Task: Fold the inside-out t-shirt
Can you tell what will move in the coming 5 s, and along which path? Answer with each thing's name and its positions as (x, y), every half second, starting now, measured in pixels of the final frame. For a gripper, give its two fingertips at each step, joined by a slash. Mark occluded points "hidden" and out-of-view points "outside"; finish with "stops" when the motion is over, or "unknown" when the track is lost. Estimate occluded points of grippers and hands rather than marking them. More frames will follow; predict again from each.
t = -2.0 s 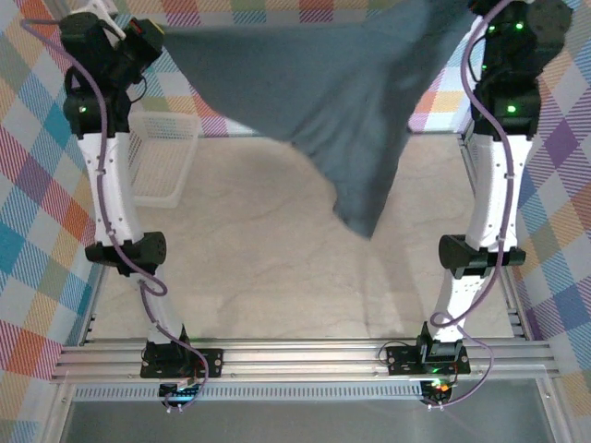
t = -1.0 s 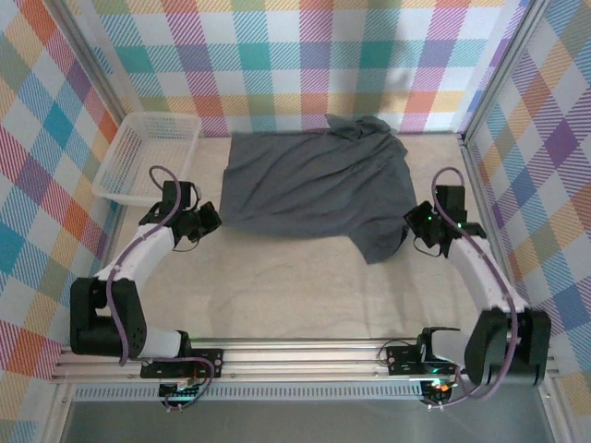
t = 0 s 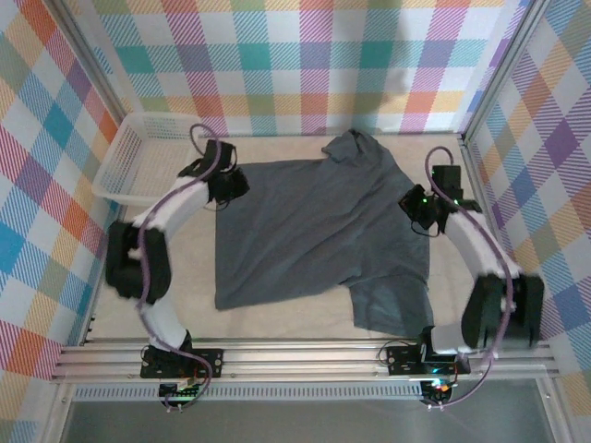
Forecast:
dark grey t-shirt: (327, 234) (326, 233) (324, 232) (324, 232) (324, 232) (328, 232) (328, 232) (329, 232) (330, 233) (332, 219) (332, 215)
robot's left gripper: (238, 189)/(241, 187) (232, 180)/(232, 179) (226, 171)/(232, 168) (220, 175)/(230, 167) (203, 237)/(215, 231) (199, 308)/(210, 297) (213, 303)/(220, 295) (215, 305)/(215, 305) (208, 288)/(209, 288) (207, 253)/(207, 252) (214, 240)/(214, 240)
robot's right gripper: (403, 204)/(404, 205) (405, 234)/(405, 234) (405, 238)/(409, 243) (423, 273)/(431, 285) (424, 276)/(424, 276) (431, 271)/(431, 271) (430, 273)/(430, 273) (431, 275)/(431, 275) (432, 280)/(432, 280) (430, 244)/(430, 244) (427, 235)/(428, 236)

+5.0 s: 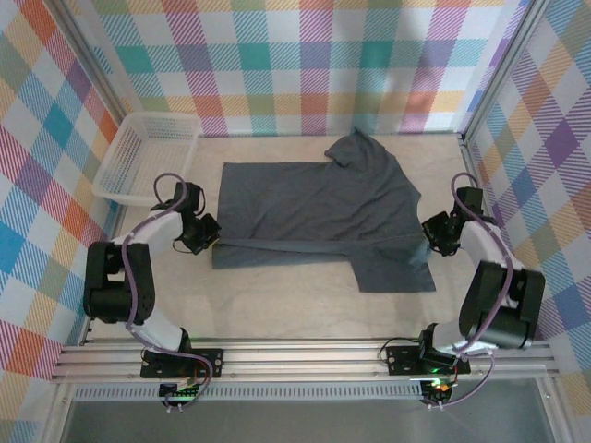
dark grey t-shirt: (332, 215) (332, 215) (331, 214) (328, 212) (326, 209) (321, 238) (319, 247) stops
robot's left gripper: (213, 240)/(214, 240) (199, 229)/(209, 223) (206, 234)/(218, 230) (212, 238)/(223, 235) (236, 221)/(237, 220) (225, 260)/(225, 260) (215, 225)/(234, 219) (216, 205)/(241, 202) (207, 203)/(236, 198) (208, 196)/(225, 192) (209, 199)/(225, 195)
robot's right gripper: (428, 235)/(428, 236) (425, 248)/(436, 264) (410, 271)/(410, 271) (394, 196)/(398, 202) (408, 228)/(408, 228) (412, 270)/(412, 271) (398, 190)/(407, 194) (387, 186)/(398, 188) (386, 187)/(386, 187) stops

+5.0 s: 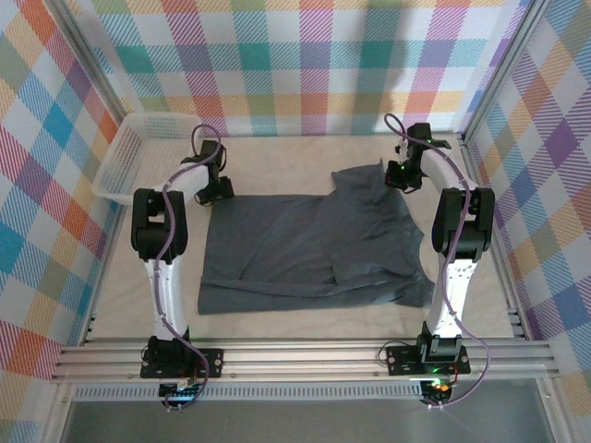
dark grey t-shirt: (320, 247) (320, 247) (319, 248) (315, 251) (316, 258) (319, 263) (319, 262) (318, 263) (314, 267) stops
robot's left gripper: (210, 199)/(225, 195) (216, 195)/(216, 195) (209, 192)/(210, 191) (204, 209)/(204, 209) (201, 221)/(201, 221) (196, 241)/(205, 235) (211, 223)/(227, 216) (214, 226)/(230, 220) (215, 226)/(233, 220) (217, 226)/(237, 219) (218, 228)/(238, 221)
robot's right gripper: (390, 185)/(390, 185) (390, 181)/(390, 181) (397, 184)/(398, 184) (409, 208)/(409, 208) (414, 212)/(414, 212) (413, 222)/(422, 229) (392, 200)/(404, 207) (401, 212)/(401, 212) (395, 224)/(407, 233) (359, 217)/(372, 222) (363, 244)/(363, 244)

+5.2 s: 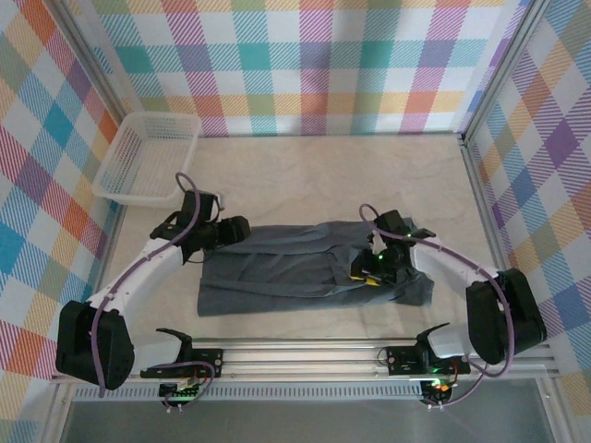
dark grey t-shirt: (314, 267) (314, 267) (319, 249) (297, 245) (288, 246) (284, 246) (284, 246) (285, 244) (289, 233) (293, 222) (294, 208)
robot's left gripper: (228, 235)/(246, 229) (259, 259)/(260, 259) (274, 225)/(275, 225) (297, 175)/(297, 175) (260, 177)/(271, 174) (227, 247)/(243, 240) (226, 286)/(242, 274) (240, 286)/(248, 280) (251, 286)/(251, 286) (250, 283)/(250, 283) (252, 201)/(252, 201)
robot's right gripper: (353, 275)/(363, 278) (378, 241)/(378, 241) (376, 235)/(376, 235) (333, 275)/(333, 275) (320, 264)/(327, 266) (320, 278)/(333, 283) (320, 284)/(320, 284) (318, 281)/(318, 281) (326, 277)/(326, 277) (342, 276)/(342, 276) (332, 188)/(332, 188)

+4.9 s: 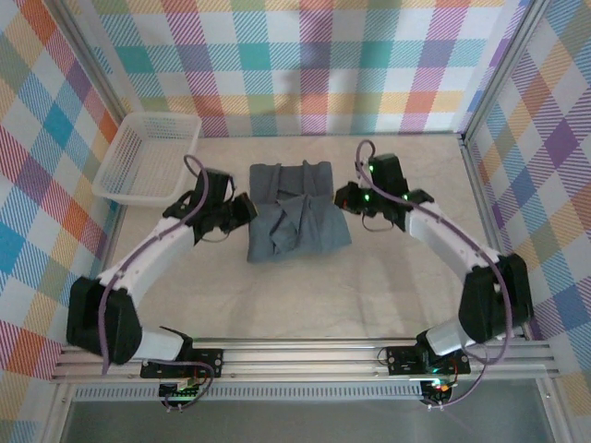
dark grey t-shirt: (295, 213) (292, 202) (291, 202) (291, 201) (290, 195) (290, 195) (290, 195) (290, 195) (290, 195) (292, 194) (295, 193)
robot's left gripper: (253, 213)/(253, 212) (244, 193)/(257, 186) (237, 227)/(253, 216) (249, 226)/(250, 226) (250, 140)/(261, 129) (238, 176)/(253, 162) (239, 172)/(254, 162) (244, 175)/(258, 165) (248, 170)/(261, 160) (263, 165)/(269, 160) (269, 161)/(270, 160)
robot's right gripper: (335, 200)/(335, 200) (319, 181)/(331, 186) (332, 217)/(341, 222) (329, 218)/(330, 218) (324, 133)/(332, 143) (327, 166)/(344, 182) (325, 146)/(345, 157) (312, 153)/(336, 161) (313, 155)/(332, 163) (316, 158)/(322, 162) (322, 157)/(322, 157)

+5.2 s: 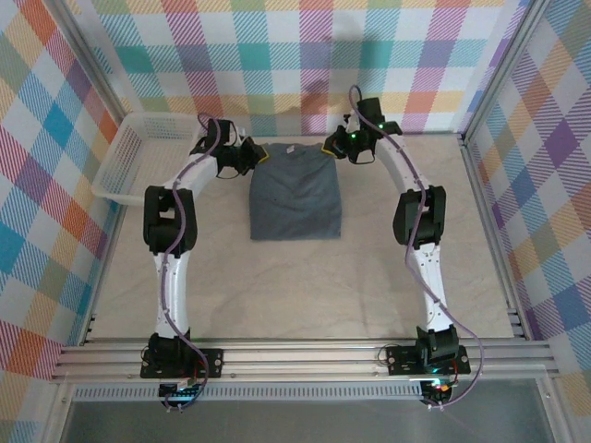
dark grey t-shirt: (295, 193) (290, 177) (287, 185) (288, 243) (286, 238) (286, 240) (285, 243) (285, 243) (350, 227) (380, 221) (394, 218)
robot's left gripper: (267, 157)/(268, 156) (265, 115)/(265, 114) (276, 203)/(276, 203) (252, 236)/(253, 235) (249, 231)/(250, 230) (228, 221)/(247, 217) (241, 244)/(247, 241) (230, 247)/(243, 239) (310, 237)/(322, 232) (355, 218)/(371, 214) (282, 200)/(300, 197)
robot's right gripper: (323, 150)/(323, 151) (325, 114)/(325, 114) (312, 189)/(312, 189) (322, 230)/(322, 231) (321, 220)/(323, 221) (327, 207)/(339, 213) (311, 244)/(324, 250) (321, 230)/(337, 237) (364, 219)/(381, 239) (397, 216)/(409, 243) (389, 208)/(394, 231)

